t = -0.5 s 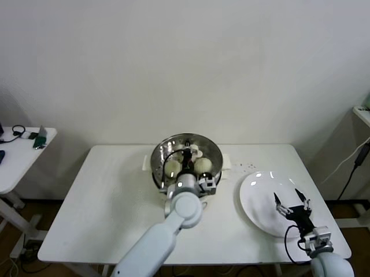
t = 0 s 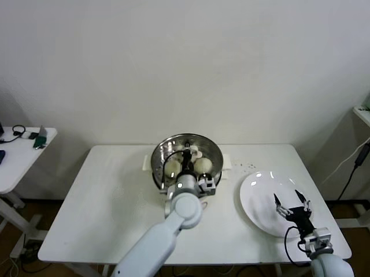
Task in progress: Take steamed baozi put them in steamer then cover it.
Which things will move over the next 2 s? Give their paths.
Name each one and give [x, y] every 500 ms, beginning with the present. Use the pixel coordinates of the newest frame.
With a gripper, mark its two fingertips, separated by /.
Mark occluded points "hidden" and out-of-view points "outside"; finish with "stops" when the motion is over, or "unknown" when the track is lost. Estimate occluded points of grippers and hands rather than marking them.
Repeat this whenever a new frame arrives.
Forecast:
robot's left gripper: [188, 141]/[188, 143] [188, 136]/[188, 147] [182, 138]/[185, 155] [163, 139]/[170, 156] [115, 154]/[135, 167]

